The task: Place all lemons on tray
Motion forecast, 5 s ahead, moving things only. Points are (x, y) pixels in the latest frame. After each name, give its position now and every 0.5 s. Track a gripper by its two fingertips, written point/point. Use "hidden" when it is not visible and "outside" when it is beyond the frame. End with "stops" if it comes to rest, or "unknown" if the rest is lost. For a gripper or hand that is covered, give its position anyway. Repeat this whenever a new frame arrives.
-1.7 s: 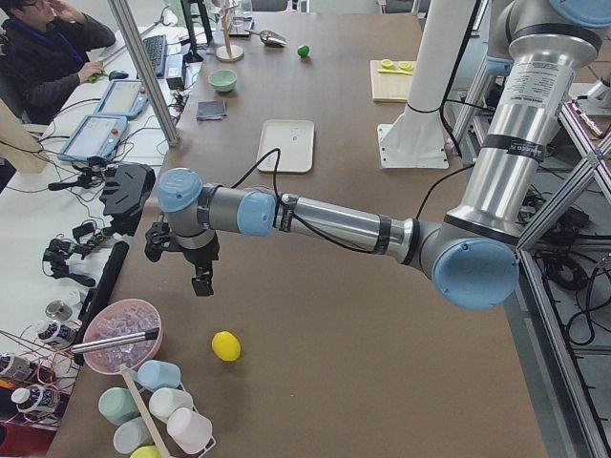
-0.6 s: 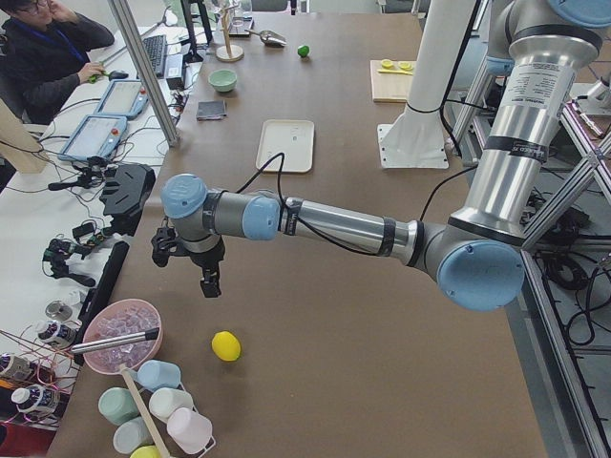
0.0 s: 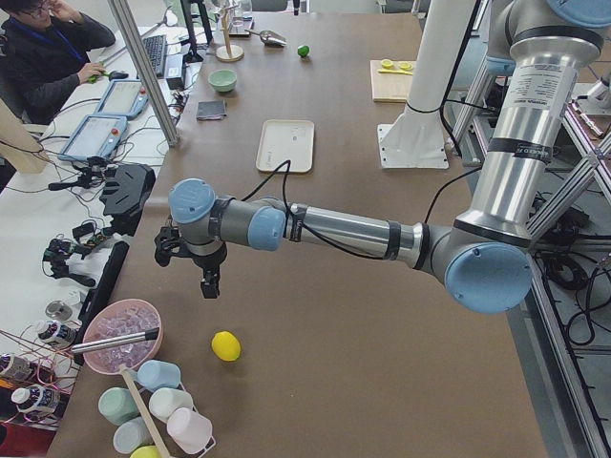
yellow lemon: (226, 346) (226, 346) (226, 346) (226, 346) (226, 346) (226, 346) (226, 346) (226, 346) (226, 344) (224, 325) (222, 307)
robot's left gripper: (216, 293)/(220, 261) (208, 297)/(219, 266) (205, 308)/(224, 281) (212, 308)/(232, 284) (208, 322)/(233, 304) (211, 336)/(237, 319) (209, 348)/(235, 330) (209, 353)/(236, 335) (210, 353)/(236, 336) (214, 352)/(238, 337) (216, 347)/(235, 334)
robot's right gripper: (292, 12)/(291, 4) (292, 16)/(291, 9) (293, 25)/(291, 17) (294, 29)/(292, 21) (294, 35)/(292, 27) (295, 41)/(293, 32) stops

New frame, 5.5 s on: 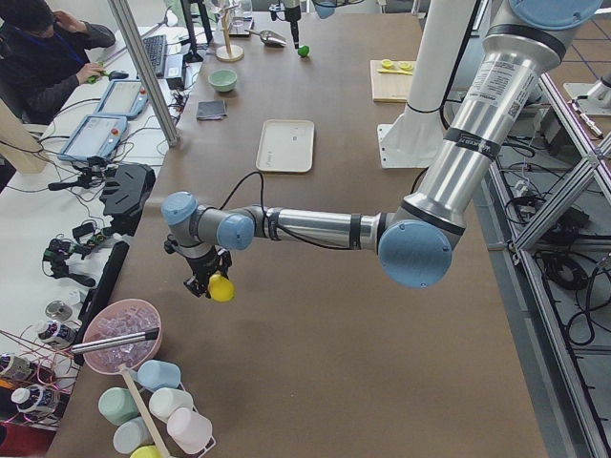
yellow lemon: (221, 288) (243, 241) (265, 194) (285, 155) (295, 151) (294, 156) stops
robot's left gripper: (210, 298)/(226, 282) (234, 238)/(241, 220) (260, 193)/(260, 177) (283, 165)/(280, 151) (293, 161)/(290, 146) (291, 159)/(288, 140) (273, 174)/(269, 153) (246, 218)/(249, 195) (243, 246)/(250, 223) stops
robot's right gripper: (293, 45)/(291, 36) (292, 46)/(290, 37) (291, 48)/(291, 39) (292, 48)/(291, 39) (291, 49)/(291, 39) (291, 49)/(290, 40) (291, 50)/(291, 41) (293, 50)/(293, 41) (301, 56)/(296, 46) (306, 53)/(296, 44) (307, 42)/(296, 34)

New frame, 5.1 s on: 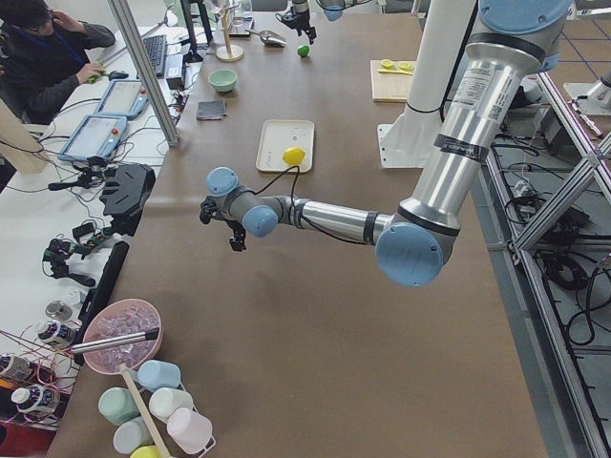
green lime: (304, 51) (304, 51) (304, 51) (304, 51) (302, 51) (295, 54) (289, 66) (289, 89) (295, 115) (294, 126) (293, 132)
robot's right gripper: (307, 41)/(296, 33) (306, 41)/(296, 33) (304, 44)/(295, 36) (303, 47)/(294, 39) (303, 50)/(296, 42) (297, 52)/(292, 47) (285, 63)/(282, 58) (287, 94)/(287, 88) (293, 119)/(294, 112) (289, 125)/(290, 114) (284, 121)/(285, 108)

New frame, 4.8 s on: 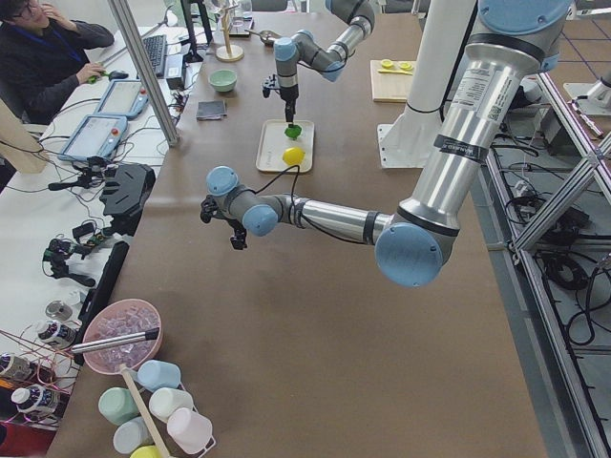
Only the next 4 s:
robot's left gripper: (244, 247)/(251, 224) (239, 249)/(246, 225) (222, 263)/(230, 237) (213, 295)/(222, 265) (226, 336)/(231, 301) (229, 341)/(232, 305) (227, 333)/(228, 298) stops
robot's right gripper: (287, 125)/(289, 112) (277, 105)/(279, 93) (279, 62)/(277, 51) (287, 30)/(284, 20) (298, 16)/(296, 6) stops

